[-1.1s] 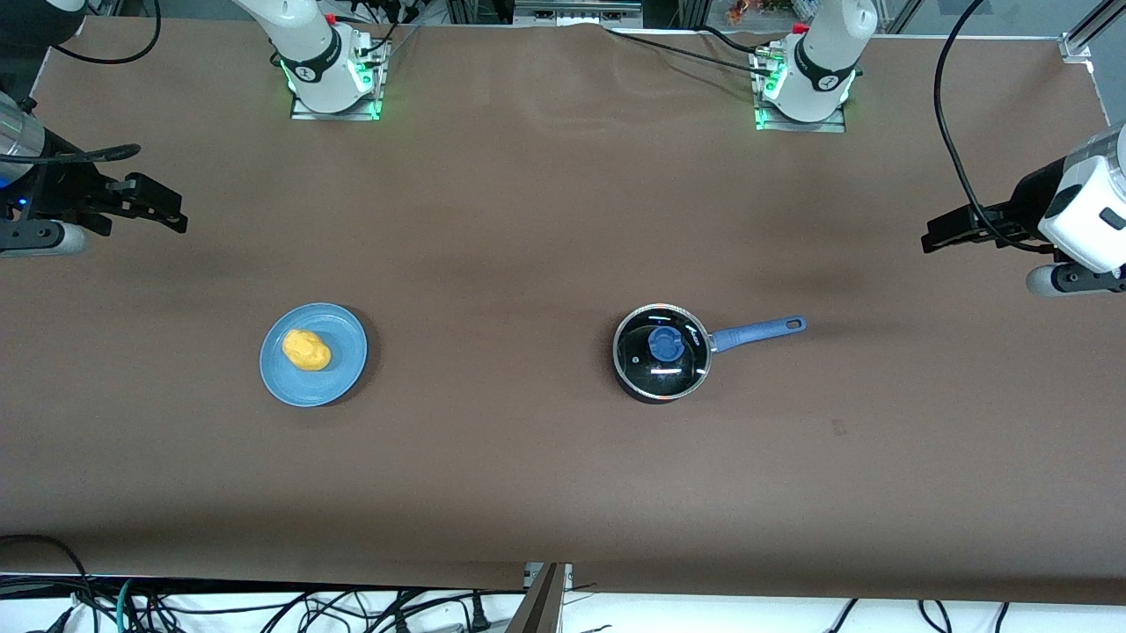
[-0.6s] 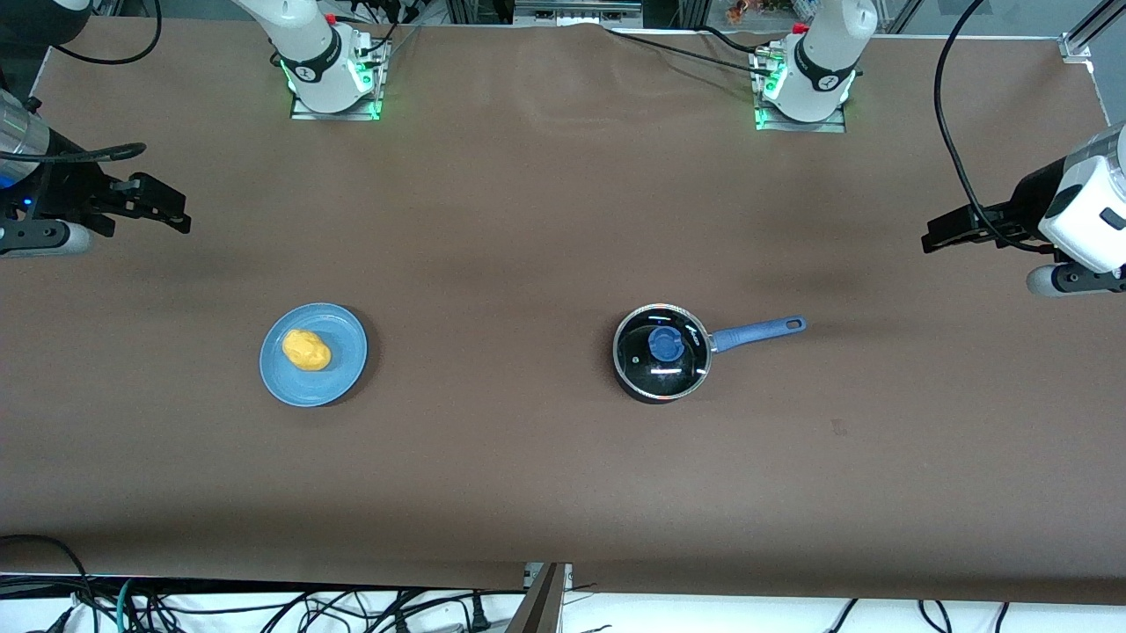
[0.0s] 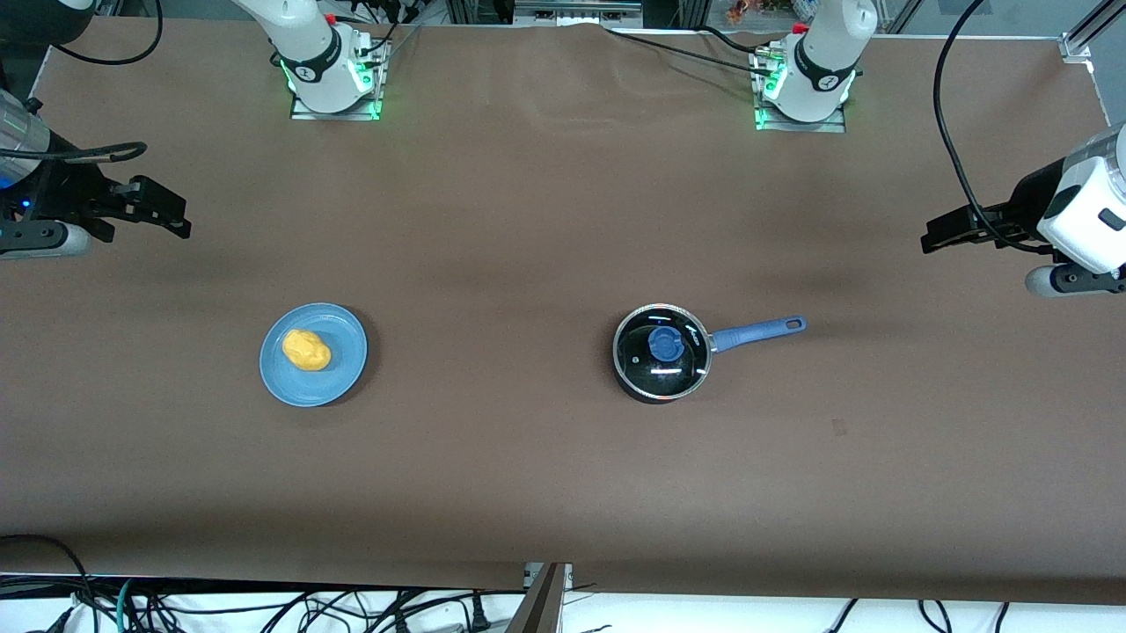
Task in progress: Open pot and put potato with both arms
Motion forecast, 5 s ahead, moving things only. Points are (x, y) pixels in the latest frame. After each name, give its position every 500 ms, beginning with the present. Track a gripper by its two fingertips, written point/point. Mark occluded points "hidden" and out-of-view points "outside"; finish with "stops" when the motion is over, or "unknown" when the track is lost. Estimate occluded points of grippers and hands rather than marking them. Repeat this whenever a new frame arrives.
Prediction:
yellow potato: (306, 350) (306, 350) (306, 350) (306, 350) (306, 350) (306, 350) (306, 350) (307, 349) (326, 340) (450, 327) (569, 315)
glass lid with blue knob: (662, 352) (662, 352) (662, 352) (662, 352) (662, 352) (662, 352) (662, 352) (662, 352) (686, 357) (813, 361) (932, 364)
robot's left gripper: (926, 245)/(992, 239) (918, 247)/(984, 243) (823, 314)/(881, 308) (694, 364)/(746, 351) (641, 362)/(690, 352) (638, 345)/(688, 340) (647, 348)/(691, 343) (651, 350)/(683, 347) (670, 356)/(704, 353) (825, 371)/(860, 382) (935, 359)/(967, 375)
robot's right gripper: (115, 235)/(185, 232) (111, 241)/(180, 238) (119, 250)/(188, 247) (142, 272)/(208, 269) (210, 313)/(265, 308) (251, 357)/(296, 334) (281, 369)/(319, 341) (289, 364)/(316, 346) (311, 347)/(340, 337) (427, 323)/(454, 329) (565, 310)/(589, 325)

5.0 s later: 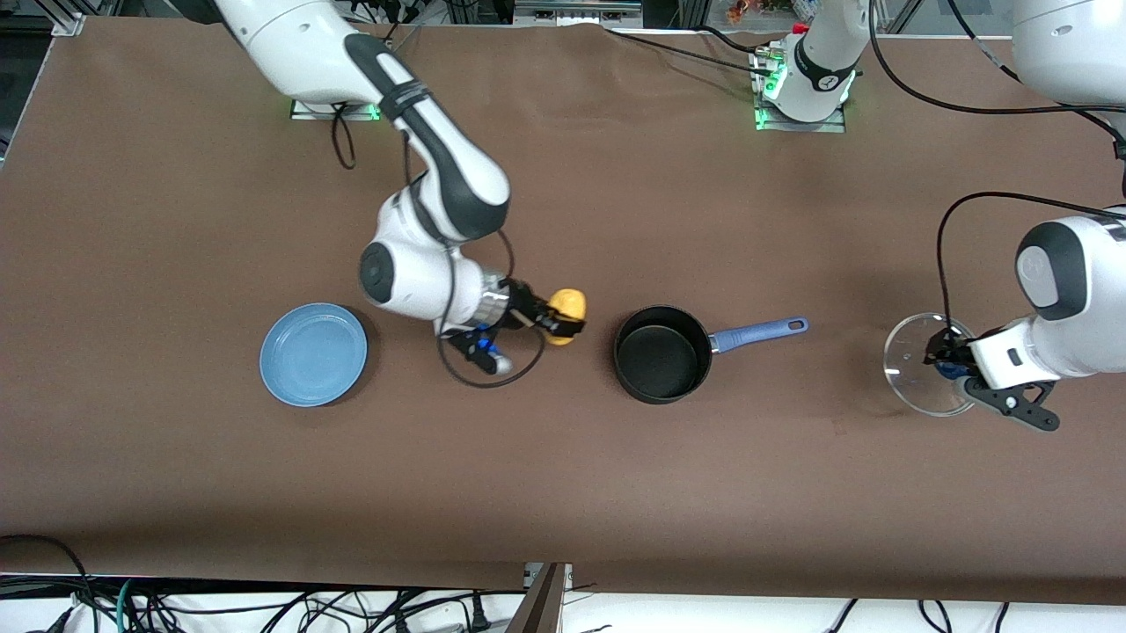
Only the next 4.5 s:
yellow potato: (565, 315) (628, 317) (656, 326) (655, 360) (653, 349) (669, 353) (659, 353) (650, 354) (656, 360) (656, 360)
glass lid with blue knob: (931, 364) (954, 361) stops
robot's left gripper: (930, 360)/(962, 375) (971, 355)/(999, 373) (958, 352)/(995, 379) (962, 354)/(1006, 380) (969, 313)/(1024, 328) (941, 252)/(1005, 257) (947, 239)/(1012, 238) stops
robot's right gripper: (556, 312)/(580, 327) (638, 310)/(659, 328) (649, 322)/(669, 339) (646, 327)/(673, 351) (636, 333)/(666, 359) (485, 336)/(518, 369) (296, 265)/(346, 280) (187, 222)/(250, 222) (159, 222)/(223, 219) (153, 225)/(220, 223)

